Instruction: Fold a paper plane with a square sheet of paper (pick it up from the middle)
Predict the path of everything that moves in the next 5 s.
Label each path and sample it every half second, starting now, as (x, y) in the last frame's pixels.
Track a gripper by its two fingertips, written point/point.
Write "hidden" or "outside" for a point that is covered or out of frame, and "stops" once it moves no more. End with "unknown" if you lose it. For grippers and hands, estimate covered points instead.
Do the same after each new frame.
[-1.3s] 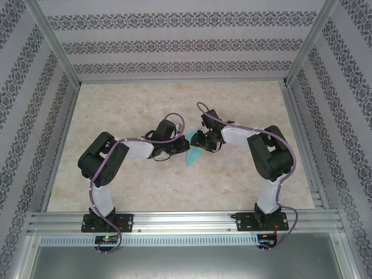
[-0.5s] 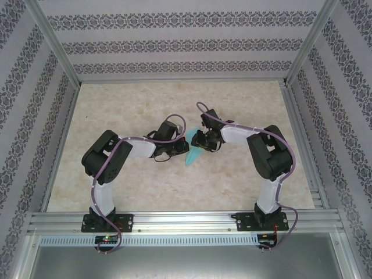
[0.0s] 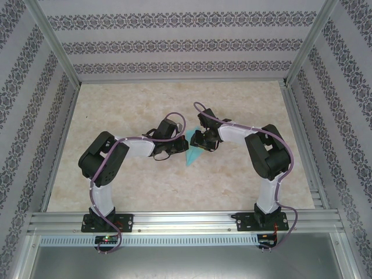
robot's right gripper: (193, 147)/(199, 149) (194, 147)/(199, 149) (195, 148)/(199, 149) (194, 147)/(199, 148) (200, 139)/(204, 141) (193, 146)/(194, 146) (195, 146)/(195, 146) (195, 145)/(195, 145) (196, 141)/(196, 141) (199, 136)/(199, 136) (202, 131)/(202, 131)

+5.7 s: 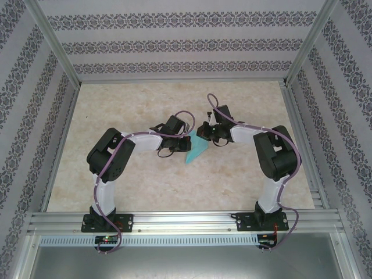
robot's left gripper: (189, 149)/(189, 149) (189, 149)/(189, 149) (188, 148)/(189, 148) (190, 140)/(190, 140) (189, 143)/(189, 143) stops
robot's right gripper: (196, 135)/(197, 135) (194, 145)/(194, 145) (194, 145)/(194, 145) (193, 145)/(194, 145) (194, 144)/(194, 144) (190, 151)/(190, 151) (187, 155)/(187, 155) (187, 157)/(187, 158) (187, 159)/(187, 159) (185, 162)/(186, 162) (186, 163)/(186, 163)

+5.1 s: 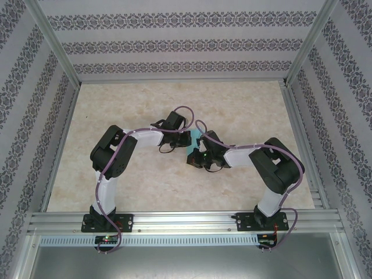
robot's left gripper: (189, 143)/(189, 143) (189, 143)/(189, 143) (189, 143)/(189, 143) (189, 144)/(189, 144) (189, 144)/(189, 144) (190, 144)/(190, 144) (188, 139)/(190, 138) (186, 156)/(186, 156) (186, 158)/(187, 158) stops
robot's right gripper: (186, 163)/(187, 163) (192, 152)/(192, 152) (189, 154)/(189, 154) (186, 159)/(186, 159) (185, 161)/(185, 161) (191, 154)/(191, 155) (201, 149)/(203, 150) (190, 148)/(191, 149) (188, 148)/(189, 149) (188, 149)/(189, 150) (187, 152)/(187, 153)

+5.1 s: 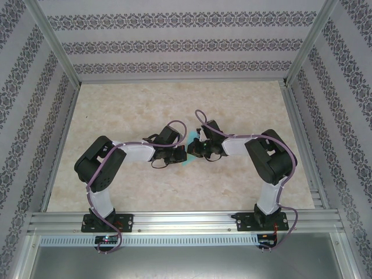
robot's left gripper: (185, 159)/(185, 159) (184, 160)/(185, 160) (184, 160)/(185, 160) (184, 161)/(184, 160) (184, 162)/(184, 162) (183, 162)/(184, 162) (184, 162)/(184, 162) (181, 168)/(182, 168) (179, 164)/(180, 164) (170, 152)/(176, 150) (167, 152)/(174, 150)
robot's right gripper: (187, 153)/(188, 153) (191, 147)/(192, 148) (197, 140)/(198, 140) (206, 131)/(206, 131) (210, 124)/(210, 124) (188, 145)/(188, 145) (187, 150)/(188, 150) (187, 150)/(187, 150) (187, 144)/(191, 146) (193, 140)/(199, 143) (190, 143)/(194, 145)

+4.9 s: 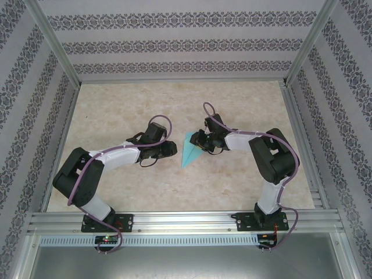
light blue folded paper: (192, 147) (191, 146) (189, 128) (184, 124) (178, 127) (161, 132) (157, 144) (157, 143) (157, 142) (166, 144) (181, 146)
robot's left gripper: (167, 152)/(174, 150) (166, 152)/(174, 149) (168, 144)/(180, 138) (179, 133)/(183, 130) (176, 132)/(177, 132) (158, 128)/(159, 128) (157, 141)/(166, 143) (138, 137)/(156, 132) (114, 153)/(132, 143) (117, 150)/(135, 140) (128, 146)/(144, 136)
robot's right gripper: (191, 142)/(195, 145) (187, 143)/(188, 144) (187, 123)/(187, 124) (180, 123)/(180, 123) (186, 120)/(190, 126) (209, 131)/(225, 138) (216, 137)/(232, 144) (186, 144)/(198, 147) (151, 144)/(157, 145) (157, 150)/(163, 150) (185, 158)/(190, 156)

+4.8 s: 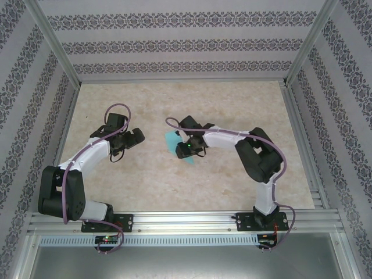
light blue folded paper: (178, 145) (184, 146) stops
robot's left gripper: (122, 148)/(140, 138) (138, 144)/(153, 135) (155, 148)/(167, 141) (168, 155)/(178, 149) (173, 154)/(180, 149) (177, 151)/(182, 148) (180, 149)/(180, 149) stops
robot's right gripper: (179, 156)/(184, 154) (183, 146)/(189, 146) (184, 147)/(189, 149) (187, 147)/(191, 150) (188, 147)/(191, 149) (187, 147)/(191, 149) (186, 142)/(195, 145) (191, 149)/(203, 145) (185, 159)/(194, 152) (182, 159)/(187, 153) (185, 155)/(188, 153)

